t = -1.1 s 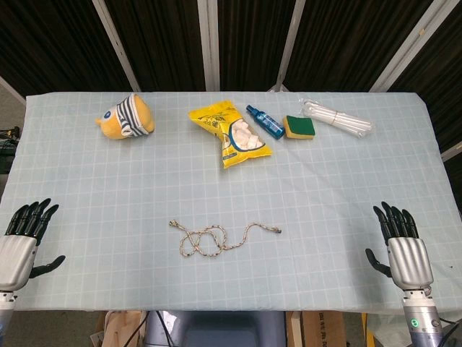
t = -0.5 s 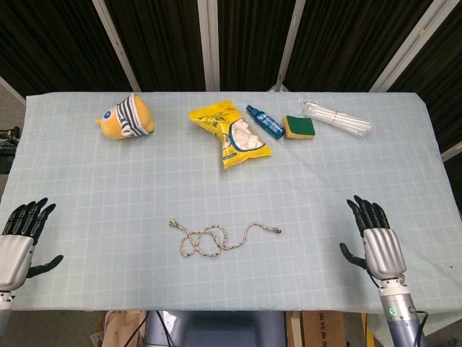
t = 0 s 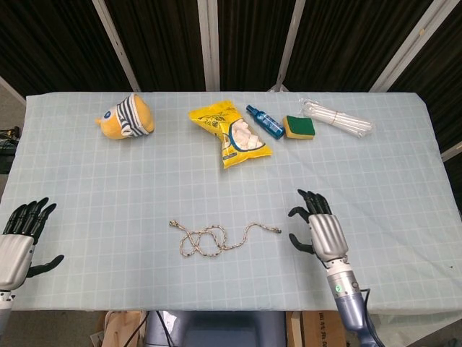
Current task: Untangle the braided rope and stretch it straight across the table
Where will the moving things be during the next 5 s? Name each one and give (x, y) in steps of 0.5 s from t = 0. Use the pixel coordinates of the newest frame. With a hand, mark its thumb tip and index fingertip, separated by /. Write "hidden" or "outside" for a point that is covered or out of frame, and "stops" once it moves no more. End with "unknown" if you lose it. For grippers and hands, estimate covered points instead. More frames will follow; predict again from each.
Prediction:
braided rope: (218, 238) (218, 238) (218, 238) (218, 238) (218, 238) (221, 237) (227, 235) (235, 234) (237, 233) stops
left robot hand: (64, 256)/(56, 204) (62, 254)/(54, 202) (61, 253)/(53, 201) (61, 252)/(53, 200) (61, 252)/(53, 200) (64, 252)/(57, 200) (71, 251)/(67, 201) (106, 244)/(110, 206) (154, 236)/(158, 211) (183, 231)/(186, 215) (189, 232)/(190, 222)
right robot hand: (290, 234)/(289, 215) (267, 232)/(266, 219) (263, 231)/(263, 222) (263, 228)/(263, 222) (264, 228)/(266, 223) (270, 226)/(272, 222) (281, 224)/(282, 220) (291, 223)/(292, 219) (294, 223)/(295, 219) (295, 222)/(296, 218) (296, 220)/(297, 217)

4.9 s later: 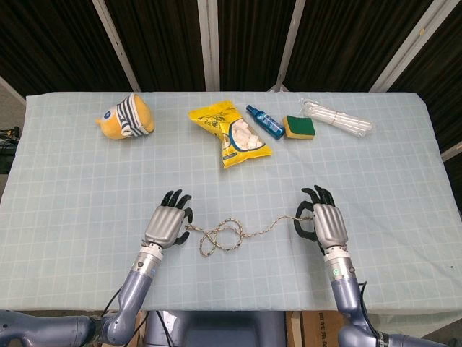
braided rope: (240, 233) (243, 232) (244, 232) (243, 230) (237, 224) (228, 216) (224, 228) (226, 223) (227, 228) (225, 231) (243, 232)
left robot hand: (188, 233)/(190, 222) (191, 229)/(193, 223) (194, 229)/(196, 225) (188, 225)/(189, 221) (153, 215)/(154, 210) (97, 217)/(97, 212) (78, 227)/(79, 223) (74, 227)/(74, 223) (79, 233)/(79, 228) (79, 234)/(80, 230) (84, 241)/(86, 224)
right robot hand: (296, 220)/(297, 217) (298, 220)/(299, 216) (299, 220)/(300, 216) (304, 219)/(305, 215) (322, 218)/(324, 213) (348, 221)/(350, 218) (359, 225)/(362, 221) (369, 224)/(371, 220) (366, 230)/(368, 226) (362, 233)/(364, 229) (360, 233)/(362, 213)

